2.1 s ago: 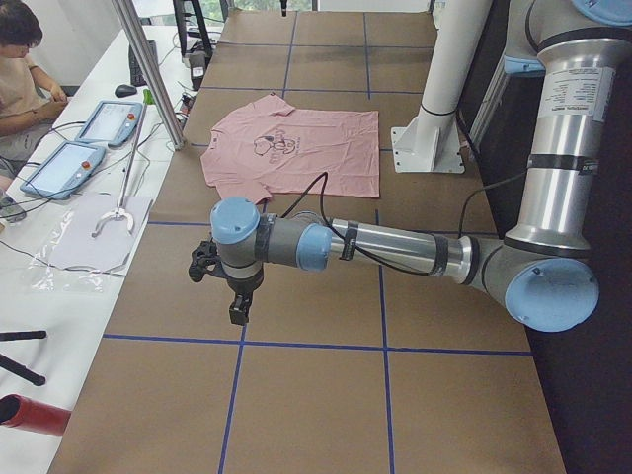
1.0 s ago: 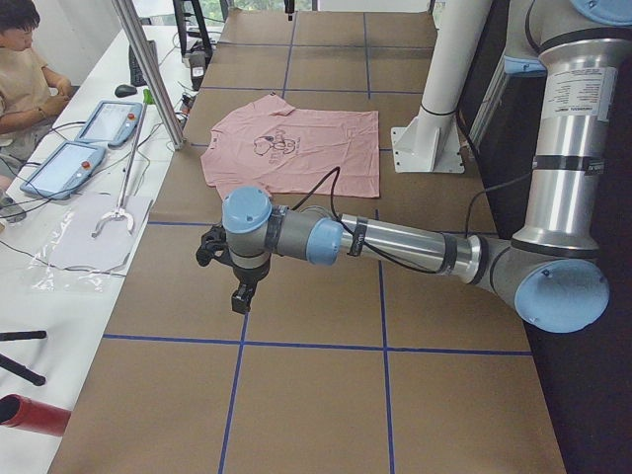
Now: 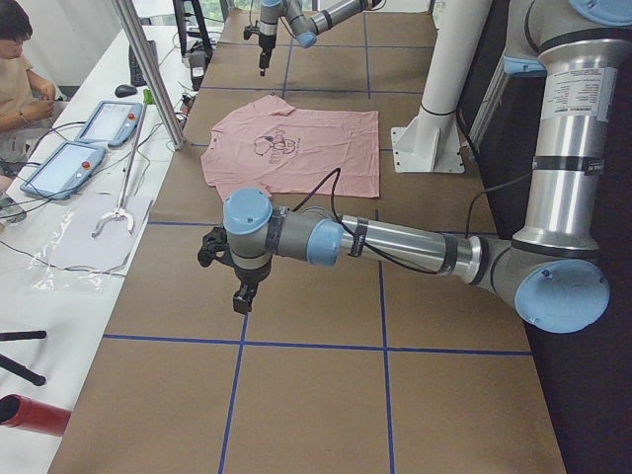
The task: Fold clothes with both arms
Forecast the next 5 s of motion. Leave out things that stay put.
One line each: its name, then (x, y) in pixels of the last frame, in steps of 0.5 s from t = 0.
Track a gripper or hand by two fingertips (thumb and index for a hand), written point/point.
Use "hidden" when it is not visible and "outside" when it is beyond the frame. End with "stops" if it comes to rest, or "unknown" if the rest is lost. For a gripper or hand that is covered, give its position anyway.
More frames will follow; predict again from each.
hand on the left: (50, 101)/(55, 105) (37, 102)/(42, 106) (38, 102)/(43, 106) (40, 102)/(46, 106) (43, 101)/(49, 105) (46, 100)/(52, 104) (50, 99)/(56, 104) stops
robot's left gripper: (248, 308)/(263, 277) (247, 308)/(263, 276) (248, 307)/(263, 275) (251, 303)/(265, 271) (251, 302)/(266, 270) (251, 302)/(266, 270) (251, 299)/(265, 268) (251, 291)/(266, 259) (250, 267)/(263, 236) (247, 221)/(256, 196) (234, 211)/(241, 192)
robot's right gripper: (264, 75)/(268, 68) (262, 95)/(267, 88) (264, 97)/(269, 90) (266, 97)/(271, 91) (268, 97)/(272, 93) (270, 96)/(270, 96) (265, 101)/(266, 101) (255, 115)/(255, 114) (250, 119)/(254, 116) (261, 106)/(270, 100) (278, 92)/(286, 88)

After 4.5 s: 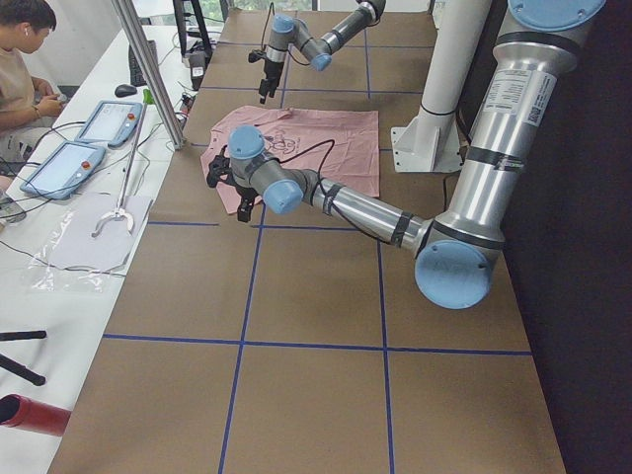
hand on the left: (55, 97)/(62, 102) (52, 100)/(59, 104) (49, 103)/(55, 106) (50, 106)/(56, 110) (51, 109)/(57, 113) (58, 107)/(64, 110) outside outside outside outside outside
robot's left gripper: (247, 220)/(256, 195) (234, 212)/(240, 192) (222, 217)/(229, 200) (223, 217)/(230, 202) (225, 219)/(231, 205) (229, 213)/(229, 211) (232, 188)/(232, 188) (237, 172)/(237, 171) (235, 168)/(235, 168) (232, 167)/(232, 167) (236, 162)/(238, 155)
robot's right gripper: (262, 105)/(270, 100) (279, 92)/(286, 87) stops

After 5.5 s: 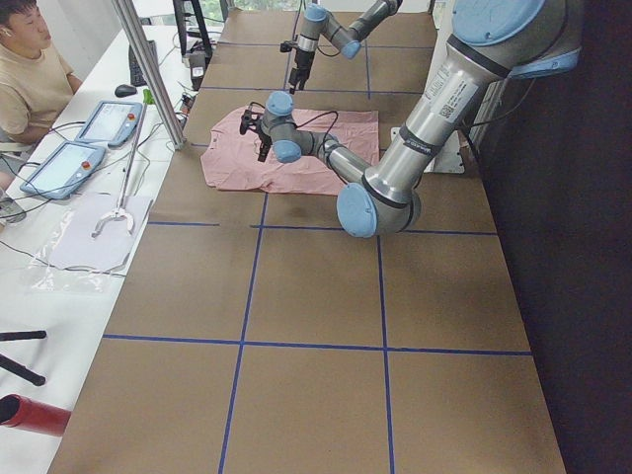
robot's left gripper: (268, 160)/(272, 143) (290, 159)/(290, 141) (292, 160)/(291, 141) (292, 160)/(291, 141) (293, 161)/(291, 141) (293, 162)/(291, 142) (293, 162)/(292, 141) (310, 158)/(307, 139) (348, 177)/(342, 159) (371, 195)/(362, 178) (381, 200)/(372, 185)
robot's right gripper: (300, 96)/(308, 93) (341, 107)/(349, 103) (364, 116)/(372, 111) (370, 118)/(378, 112) (373, 116)/(381, 110) (374, 117)/(381, 111) (378, 115)/(379, 114) stops

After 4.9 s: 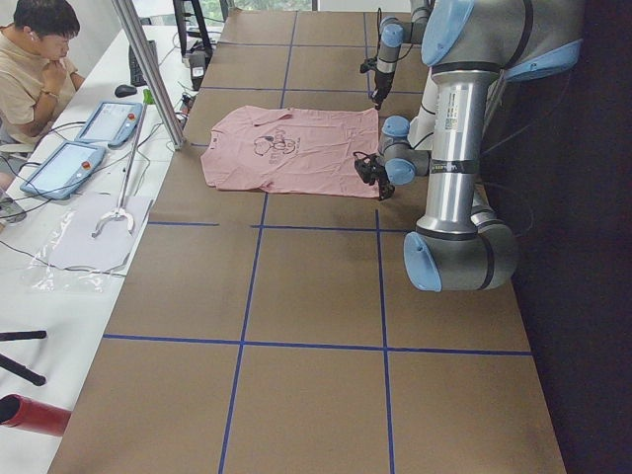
pink T-shirt: (292, 151) (292, 151) (294, 150) (297, 149) (292, 150) (282, 151) (274, 152) (269, 152) (264, 153) stops
hand on the left: (55, 62)/(61, 61) (60, 62)/(66, 61) (66, 67)/(72, 67) (73, 76)/(81, 77) (70, 87)/(77, 90) (63, 101)/(69, 103) (59, 110)/(64, 113) (60, 107)/(65, 109) (61, 105)/(67, 106) stops
robot's left gripper: (380, 199)/(371, 185) (382, 199)/(377, 191) (380, 193)/(380, 193) (388, 181)/(388, 181) (392, 167)/(391, 167) (334, 158)/(334, 158) (276, 177)/(275, 177) (244, 177)/(244, 176) (230, 180)/(230, 180) (225, 185)/(225, 185) (224, 187)/(224, 187)
robot's right gripper: (378, 110)/(378, 110) (377, 111)/(377, 111) (377, 110)/(377, 110) (378, 107)/(378, 107) (373, 95)/(373, 95) (330, 102)/(331, 102) (284, 101)/(284, 101) (262, 98)/(262, 98) (251, 100)/(251, 100) (248, 104)/(248, 104) (246, 104)/(246, 104)

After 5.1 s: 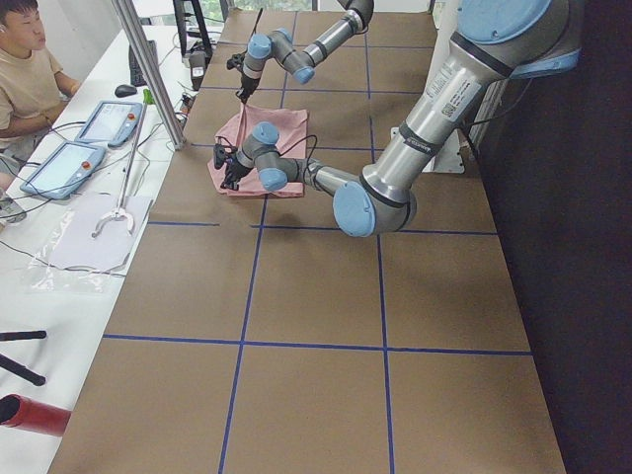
pink T-shirt: (259, 153) (259, 153) (259, 153) (260, 153) (260, 153) (260, 153) (260, 153) (261, 153) (262, 153) (297, 138) (318, 131)
hand on the left: (62, 102)/(69, 103) (64, 98)/(71, 100) (63, 98)/(70, 100) (62, 100)/(69, 103) (52, 69)/(61, 66) (43, 40)/(55, 34) (42, 43)/(54, 37) (42, 44)/(54, 39) (42, 45)/(53, 40) (58, 83)/(66, 83) (64, 97)/(71, 99)
robot's left gripper: (224, 187)/(224, 187) (224, 188)/(224, 188) (223, 186)/(223, 185) (219, 184)/(219, 179) (219, 178)/(219, 172) (219, 178)/(219, 171) (219, 177)/(219, 171) (219, 177)/(219, 171) (219, 174)/(219, 168) (222, 167)/(222, 160) (252, 160)/(252, 152)
robot's right gripper: (245, 104)/(245, 104) (243, 104)/(243, 104) (244, 107)/(245, 107) (241, 104)/(244, 102) (278, 109)/(283, 106) (299, 112)/(305, 108) (301, 114)/(308, 110) (304, 114)/(307, 112) (314, 110)/(314, 110) (359, 101)/(359, 100) (405, 98)/(406, 97)

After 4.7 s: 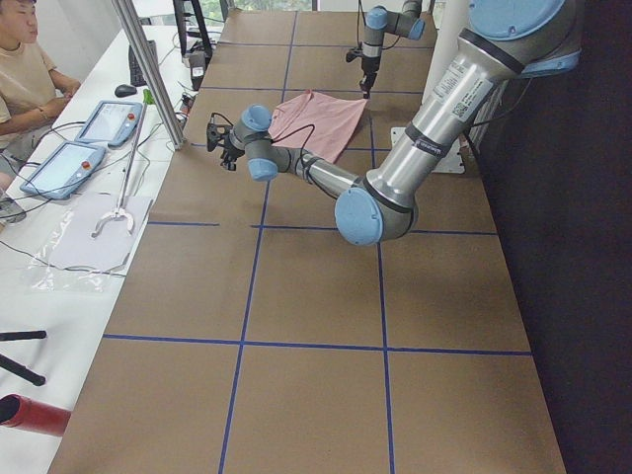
pink T-shirt: (310, 132) (322, 130) (333, 128) (342, 126) (342, 126) (342, 126) (335, 129) (326, 132) (316, 137) (305, 143) (295, 149)
robot's left gripper: (228, 165)/(228, 158) (268, 160)/(267, 152) (324, 171)/(320, 160) (339, 172)/(335, 162) (342, 175)/(339, 166) (343, 175)/(341, 169) (339, 171)/(339, 171) (315, 174)/(315, 173) (252, 164)/(252, 164) (229, 170)/(229, 167) (246, 168)/(247, 148)
robot's right gripper: (377, 99)/(377, 99) (408, 98)/(410, 94) (382, 90)/(391, 85) (360, 89)/(369, 84) (358, 89)/(367, 84) (357, 90)/(367, 84) (357, 91)/(367, 85) (356, 90)/(366, 85) (354, 89)/(364, 83) (350, 91)/(360, 86) (342, 111)/(353, 106)

